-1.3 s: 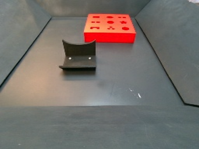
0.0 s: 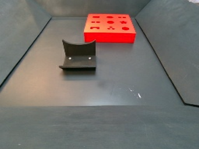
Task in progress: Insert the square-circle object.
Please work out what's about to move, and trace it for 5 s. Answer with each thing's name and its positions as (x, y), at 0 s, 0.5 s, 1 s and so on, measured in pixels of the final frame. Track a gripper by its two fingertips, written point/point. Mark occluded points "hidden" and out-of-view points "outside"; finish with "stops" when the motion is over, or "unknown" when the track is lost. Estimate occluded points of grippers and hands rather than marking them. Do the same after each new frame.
blue square-circle peg: hidden hidden hidden hidden hidden hidden (113, 4) (119, 3) (122, 5) (125, 7) (125, 7)
robot gripper: outside outside outside outside outside outside (106, 1)/(116, 2) outside outside (120, 6)/(130, 7) (120, 6)/(130, 7)

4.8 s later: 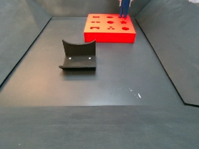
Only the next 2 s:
blue square-circle peg: (125, 7) (124, 7) (124, 7) (124, 9) (120, 14)
robot gripper: (120, 6)/(130, 7) (120, 7)/(129, 7) (119, 7)/(129, 7) (118, 12)/(128, 12) (115, 18)/(125, 18)

